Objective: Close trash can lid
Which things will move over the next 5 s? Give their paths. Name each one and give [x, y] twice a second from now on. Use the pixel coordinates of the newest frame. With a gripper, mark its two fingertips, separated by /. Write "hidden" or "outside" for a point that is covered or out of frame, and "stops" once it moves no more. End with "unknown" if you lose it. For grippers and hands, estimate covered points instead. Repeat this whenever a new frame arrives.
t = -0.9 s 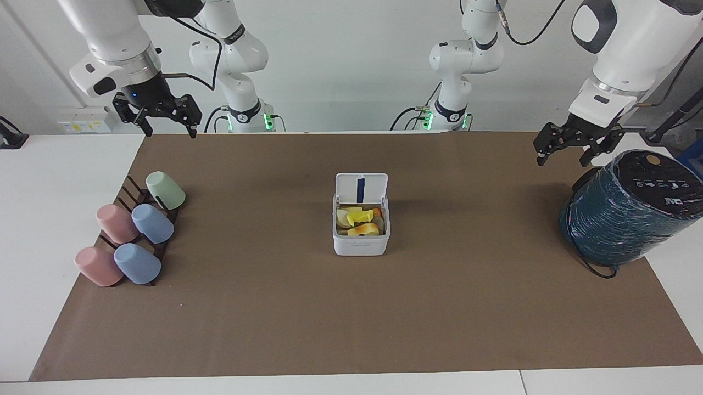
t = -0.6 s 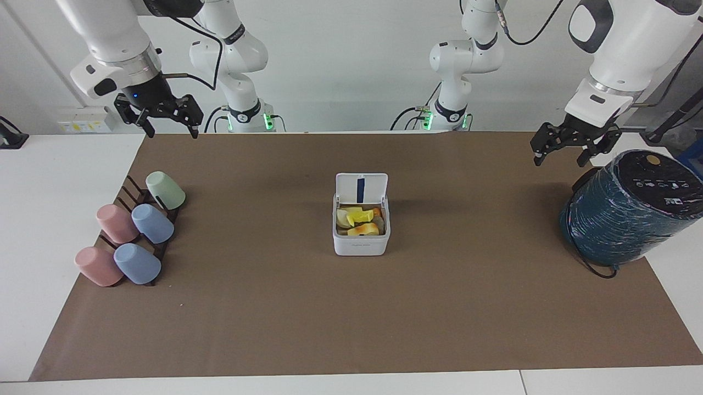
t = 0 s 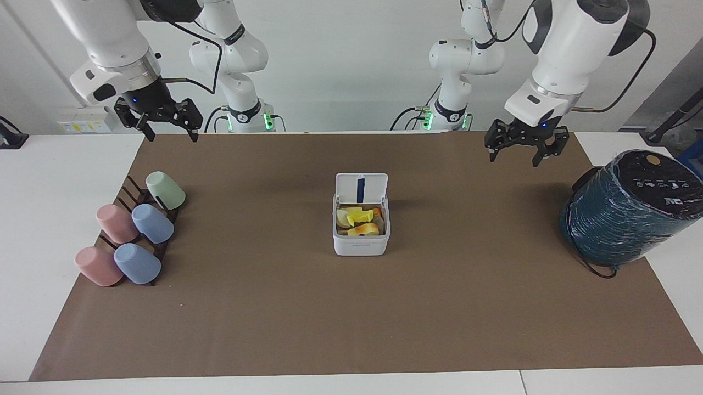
white trash can lid: [361, 189] [361, 189] [361, 189] [361, 190] [361, 198] [361, 207] [360, 214] stops
robot's left gripper: [493, 159]/[533, 163] [417, 156]/[443, 159] [385, 155]/[395, 156] [361, 169]/[368, 170] [354, 195]/[361, 196] [354, 213]/[359, 213] [352, 222]/[357, 223] [351, 223]/[356, 224] [374, 227]/[380, 227] [427, 223]/[432, 223] [493, 209]/[499, 209]

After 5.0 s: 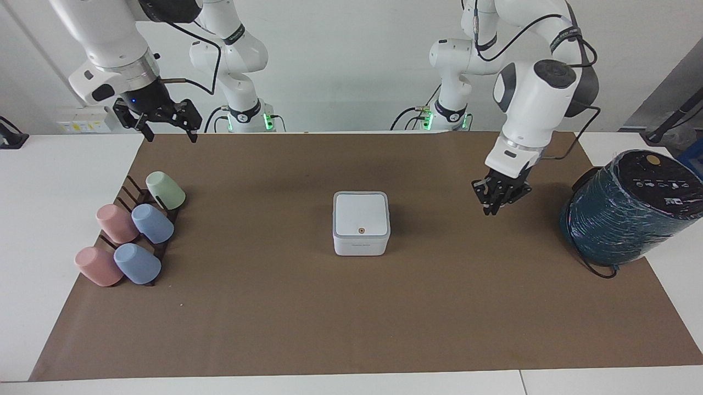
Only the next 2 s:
robot's left gripper: [488, 211]/[494, 211] [517, 176]/[528, 175] [527, 159]/[553, 157] [533, 155]/[569, 153] [529, 155]/[566, 153]

